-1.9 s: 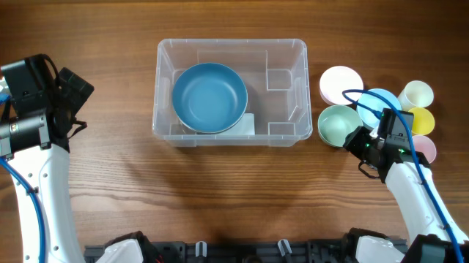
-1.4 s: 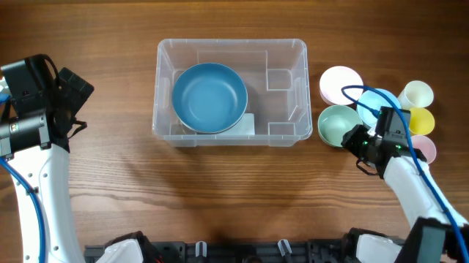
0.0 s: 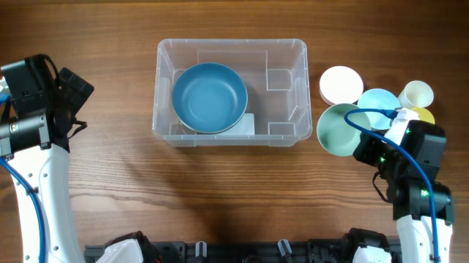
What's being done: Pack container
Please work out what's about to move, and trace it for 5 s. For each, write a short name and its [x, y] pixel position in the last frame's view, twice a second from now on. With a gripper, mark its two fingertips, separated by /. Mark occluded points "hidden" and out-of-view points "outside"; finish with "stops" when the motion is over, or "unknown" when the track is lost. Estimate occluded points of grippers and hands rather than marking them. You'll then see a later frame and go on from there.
mint green bowl: [344, 129] [310, 96] [276, 97] [274, 92] [272, 76] [270, 82] stops
robot's right gripper: [364, 133]/[364, 133] [317, 84]/[317, 84] [300, 92]/[300, 92] [297, 78]/[297, 78] [291, 70]/[291, 70] [287, 74]/[287, 74] [288, 61]/[302, 62] [393, 93]/[404, 101] [388, 118]/[395, 130] [382, 119]/[390, 136] [378, 121]/[385, 137]

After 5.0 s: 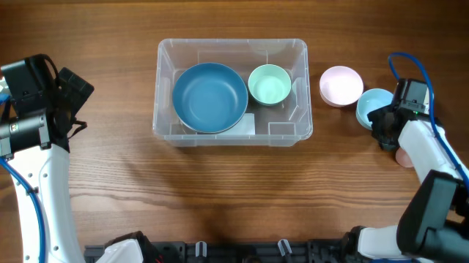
light blue bowl: [378, 110] [378, 110] [375, 112] [370, 115] [366, 118] [350, 85] [293, 68] [270, 75] [269, 82] stops
robot's right gripper: [378, 121]/[385, 137] [381, 123]/[386, 134] [381, 127]/[384, 134] [381, 137]/[381, 137] [382, 135]/[382, 135] [376, 89]/[376, 89] [312, 59]/[312, 59] [291, 68]/[291, 68] [277, 74]/[301, 69] [358, 59]/[380, 67] [359, 76]/[376, 87]

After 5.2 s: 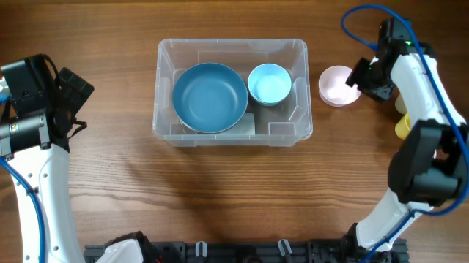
pale pink bowl: [340, 86] [339, 86] [335, 90] [355, 58] [293, 65] [274, 77] [270, 82] stops
robot's right gripper: [350, 85]/[367, 95] [346, 97]/[356, 102] [349, 103]/[351, 104] [378, 66]/[379, 67] [308, 59]/[308, 59] [291, 72]/[299, 71] [334, 82]/[350, 85] [421, 125]/[434, 136] [414, 140]/[424, 148] [402, 141]/[423, 152] [396, 152]/[408, 158]

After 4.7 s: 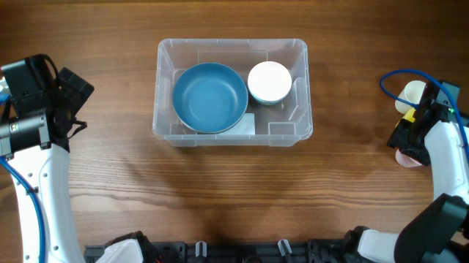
pink cup: [415, 151] [413, 159] [401, 132] hidden hidden hidden hidden [259, 115] stops
robot's right gripper: [398, 145]/[419, 156] [401, 156]/[401, 156] [391, 122]/[391, 122] [282, 84]/[282, 84] [260, 111]/[260, 111] [265, 115]/[265, 114] [258, 115]/[259, 115] [251, 117]/[261, 113] [261, 104]/[276, 101] [410, 93]/[430, 102] [404, 111]/[423, 122]

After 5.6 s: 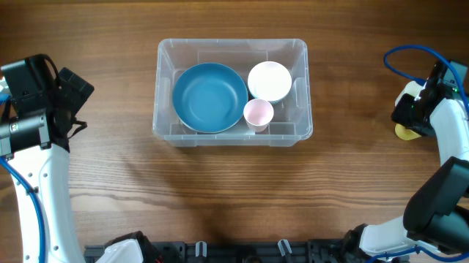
yellow cup: [414, 124] [414, 129] [379, 111] [320, 78] [269, 97] hidden [259, 113] stops
robot's right gripper: [400, 117]/[414, 124] [405, 122]/[406, 123] [392, 118]/[392, 118] [318, 74]/[318, 74] [261, 102]/[261, 102] [254, 109]/[259, 106] [277, 99]/[289, 95] [414, 71]/[437, 79] [387, 91]/[407, 97] [398, 95]/[399, 95] [345, 56]/[345, 56]

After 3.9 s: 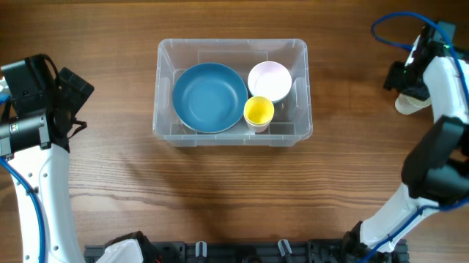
cream white cup: [415, 97] hidden hidden hidden hidden [259, 110] stops
robot's right gripper: [390, 86]/[411, 93] [399, 95]/[399, 95] [378, 54]/[378, 54] [259, 98]/[259, 97] [252, 112]/[252, 112] [257, 100]/[274, 93] [352, 58]/[398, 65] [352, 58]/[398, 65] [384, 75]/[440, 82] [379, 137]/[430, 138] [340, 130]/[380, 129]

